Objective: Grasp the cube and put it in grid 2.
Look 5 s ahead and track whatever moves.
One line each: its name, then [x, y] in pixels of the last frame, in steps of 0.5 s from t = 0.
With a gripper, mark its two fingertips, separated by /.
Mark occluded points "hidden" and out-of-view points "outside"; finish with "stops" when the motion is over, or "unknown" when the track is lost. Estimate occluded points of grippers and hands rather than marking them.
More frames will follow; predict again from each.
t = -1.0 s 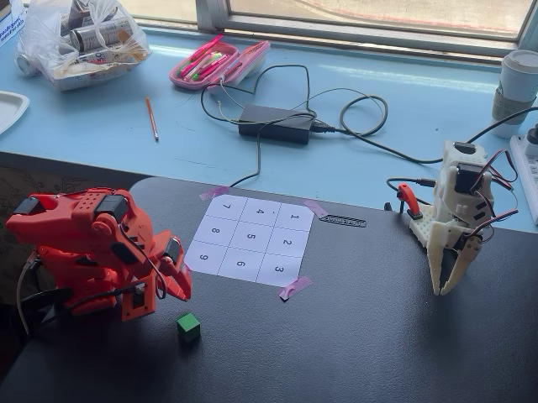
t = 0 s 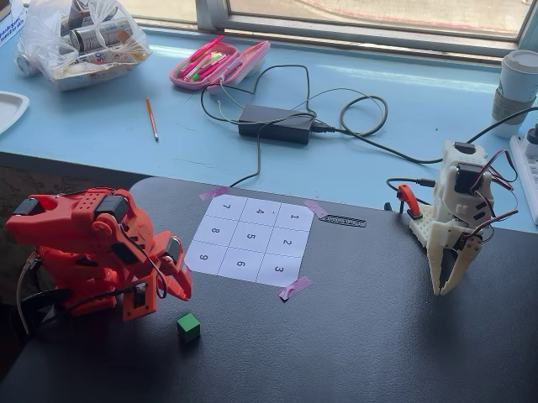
green cube: [188, 327] [188, 327] [188, 327] [188, 327] [188, 327] [188, 327] [185, 327] [181, 326] [185, 317] [228, 274] [288, 222]
left gripper: [186, 301]/[189, 298] [186, 301]/[189, 298] [186, 301]/[189, 298] [186, 301]/[189, 298] [179, 295]/[210, 291] [164, 313]/[208, 322] [168, 320]/[199, 327] [172, 326]/[190, 331] [178, 319]/[193, 324] [220, 278]/[236, 281] [280, 230]/[297, 227]

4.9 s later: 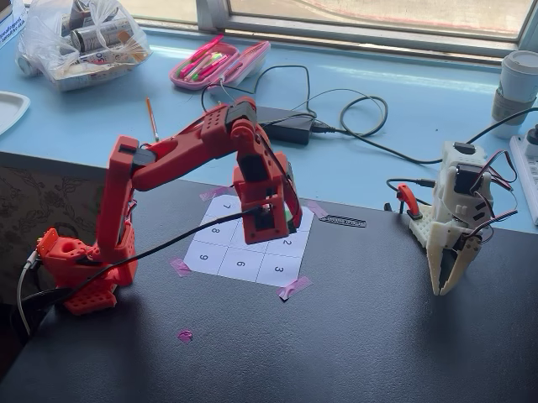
green cube: [288, 222] hidden hidden [284, 238] stops
left gripper: [280, 229]/[298, 226] [278, 232]/[297, 230] [277, 237]/[297, 234] [277, 243]/[299, 241] [268, 229]/[310, 210] [256, 187]/[297, 156] [226, 239]/[258, 204] [198, 278]/[234, 258] [187, 290]/[204, 285] [187, 296]/[191, 293] [187, 296]/[191, 293]

